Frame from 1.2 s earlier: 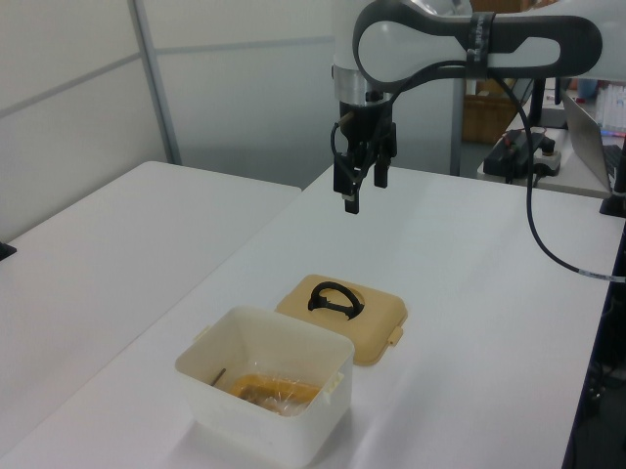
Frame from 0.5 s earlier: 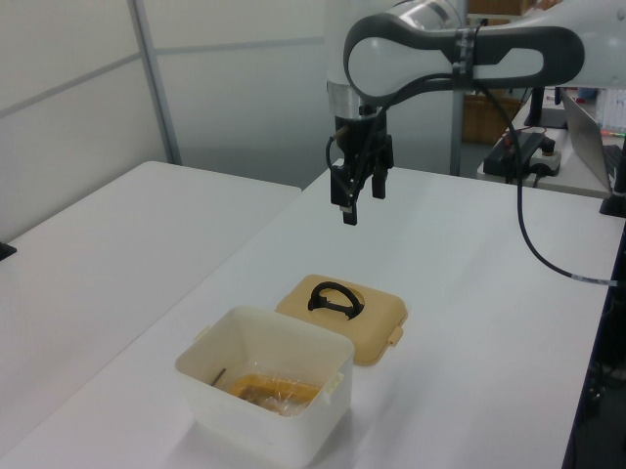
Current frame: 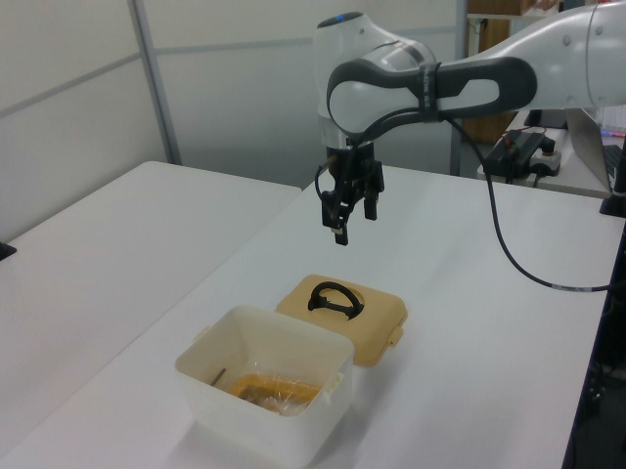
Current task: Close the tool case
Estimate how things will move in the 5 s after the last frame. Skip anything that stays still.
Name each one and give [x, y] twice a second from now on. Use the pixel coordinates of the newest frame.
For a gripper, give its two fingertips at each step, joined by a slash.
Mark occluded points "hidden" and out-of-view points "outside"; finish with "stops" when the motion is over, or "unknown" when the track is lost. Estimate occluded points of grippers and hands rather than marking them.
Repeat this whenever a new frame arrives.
tan lid with black handle: [338, 318] [338, 318] [338, 318] [338, 318] [338, 318] [338, 318] [338, 318] [338, 318] [338, 319] [341, 293] [340, 279]
gripper: [370, 219]/[343, 243] [363, 240]/[338, 265] [354, 268]/[330, 294] [351, 273]/[328, 299] [343, 289]/[327, 307] [339, 282]/[323, 298] [338, 284]/[327, 295] [339, 286]/[330, 296] [336, 290]/[334, 293] [337, 271]/[334, 274] [351, 224]/[349, 227]

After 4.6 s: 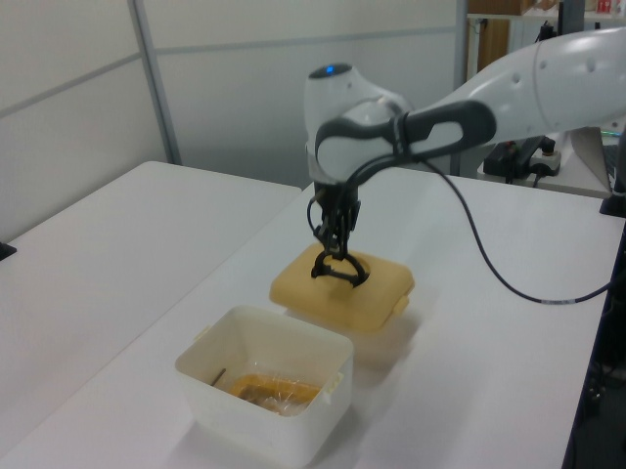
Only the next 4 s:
tan lid with black handle: [341, 286] [339, 277] [317, 296] [282, 331] [265, 349] stops
gripper: [341, 259]/[338, 262] [350, 224]/[347, 227] [320, 254]/[317, 257] [277, 292]/[273, 296] [265, 307]/[261, 310] [264, 305]/[250, 315] [290, 270]/[257, 296] [361, 187]/[328, 211] [376, 174]/[344, 195]

